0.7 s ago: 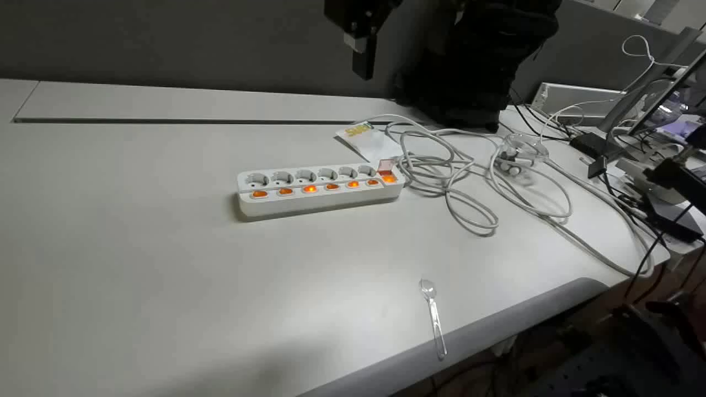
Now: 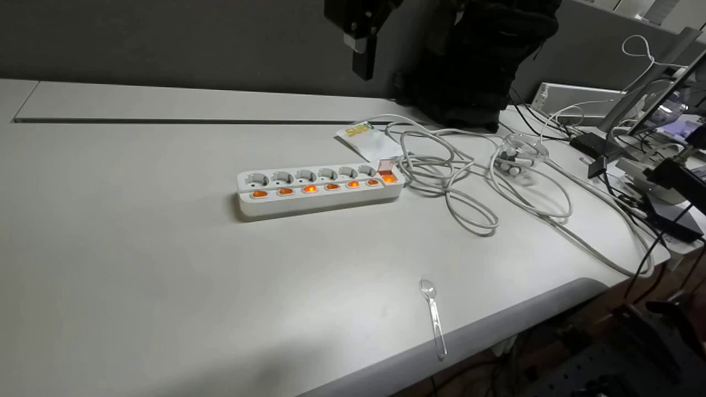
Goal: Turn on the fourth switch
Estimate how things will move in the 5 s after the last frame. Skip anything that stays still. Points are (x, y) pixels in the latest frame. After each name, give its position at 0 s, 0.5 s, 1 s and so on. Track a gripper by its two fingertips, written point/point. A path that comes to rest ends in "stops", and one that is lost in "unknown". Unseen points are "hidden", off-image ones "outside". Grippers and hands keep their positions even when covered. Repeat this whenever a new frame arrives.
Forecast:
gripper: (431, 46)/(365, 69) (431, 47)/(365, 70) (417, 70)/(366, 89) (382, 102)/(363, 108) (357, 125)/(357, 125) (343, 157)/(343, 157) (342, 162)/(341, 162) (341, 164)/(341, 164) (338, 174)/(338, 174) (339, 181)/(339, 181) (339, 185)/(339, 185)

